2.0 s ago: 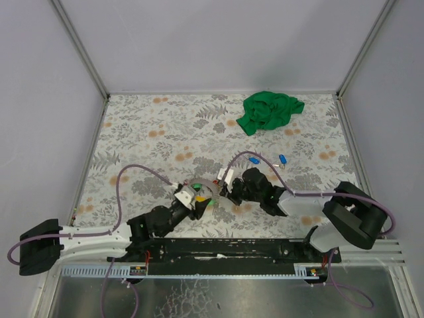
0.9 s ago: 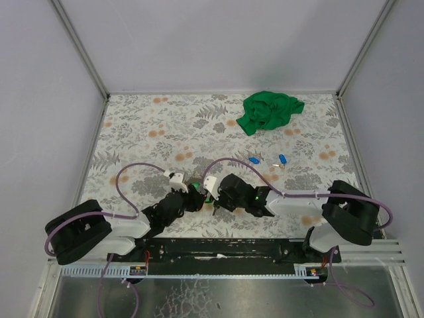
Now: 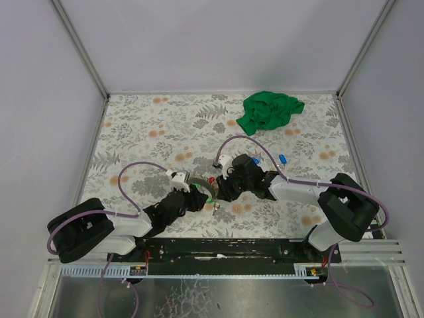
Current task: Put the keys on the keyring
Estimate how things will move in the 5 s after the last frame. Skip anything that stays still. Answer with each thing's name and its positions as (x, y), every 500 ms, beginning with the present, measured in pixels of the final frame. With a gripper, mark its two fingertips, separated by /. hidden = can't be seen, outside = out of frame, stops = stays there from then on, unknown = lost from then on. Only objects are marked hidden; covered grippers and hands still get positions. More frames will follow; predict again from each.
robot's right gripper: (218, 197)/(220, 194) (213, 195)/(215, 192) (210, 200)/(213, 197) (212, 200)/(214, 198) (211, 202)/(211, 202) (208, 198)/(208, 198) (209, 201)/(210, 200) (207, 205)/(209, 202) (215, 203)/(217, 199) stops

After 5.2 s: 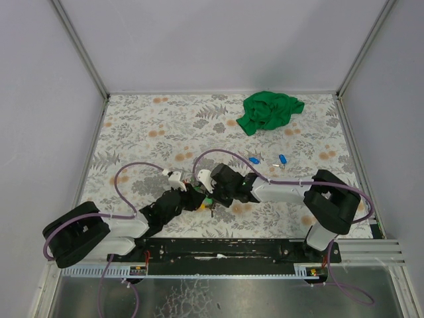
keyring with colored tagged keys: (204, 197) (209, 199) (217, 199) (217, 198) (216, 197) (216, 197) stops
robot's left gripper: (201, 194)/(205, 195) (209, 195)/(212, 196) (217, 191)/(220, 195) (221, 191)/(222, 195) (221, 187)/(223, 193) (223, 186)/(224, 190) (224, 190)/(225, 192) (225, 192)/(225, 193) (226, 193)/(226, 194) (223, 188)/(223, 188) (220, 186)/(220, 186)
robot's right gripper: (218, 201)/(218, 201) (220, 199)/(220, 199) (227, 195)/(227, 195) (227, 191)/(227, 191) (226, 191)/(226, 191) (226, 192)/(226, 192) (226, 193)/(226, 193) (226, 194)/(226, 194) (225, 194)/(225, 193) (229, 187)/(230, 182) (228, 193)/(230, 186)

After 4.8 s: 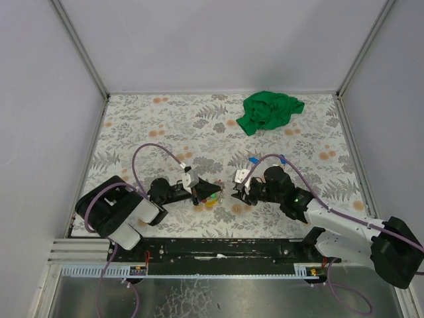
robot's right gripper: (231, 195)/(233, 189) (225, 190)/(226, 184) (224, 190)/(224, 187) (224, 189)/(224, 189) (224, 185)/(224, 185) (227, 186)/(227, 186) (227, 187)/(227, 187) (226, 188)/(226, 188) (226, 189)/(226, 189) (227, 188)/(227, 188) (227, 183)/(230, 171)

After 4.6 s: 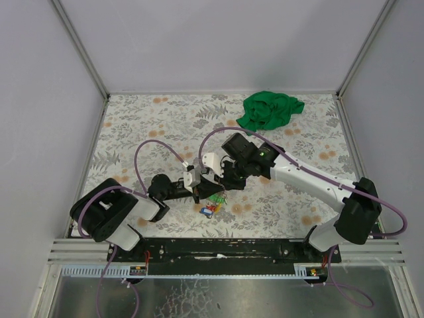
key with blue tag: hidden hidden hidden hidden (282, 162) (283, 164) (284, 168) (287, 168) hidden hidden (263, 180)
robot's left gripper: (223, 186)/(223, 186) (220, 184)/(221, 184) (216, 178)/(217, 178) stops
robot's right gripper: (227, 189)/(227, 188) (229, 179)/(235, 164) (247, 158)/(265, 148) (254, 158)/(274, 153) (277, 157)/(292, 159) (285, 163)/(286, 164) (281, 172)/(281, 172) (290, 163)/(290, 163) (277, 181)/(278, 181) (274, 184)/(281, 186) (257, 182)/(266, 184)

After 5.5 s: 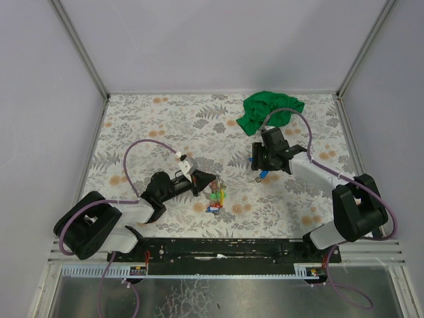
key with blue tag: (262, 176) (262, 176) (265, 186) (265, 186) (265, 186) (265, 186) (266, 186) (265, 185) (259, 178) hidden hidden
robot's right gripper: (252, 167)/(264, 167) (255, 168)/(262, 168) (265, 183)/(270, 184) (259, 182)/(265, 180) (259, 180)/(263, 177) (263, 186)/(266, 183) (264, 185)/(265, 184) (264, 185)/(265, 185) (260, 175)/(260, 175) (249, 168)/(249, 168) (240, 168)/(240, 168)

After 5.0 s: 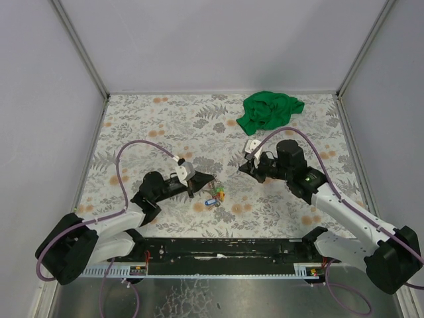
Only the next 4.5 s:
robot's left gripper: (214, 176)/(214, 176) (220, 184)/(220, 185) (220, 186)/(220, 187) stops
robot's right gripper: (239, 168)/(239, 168) (233, 180)/(233, 180) (228, 189)/(228, 189) stops

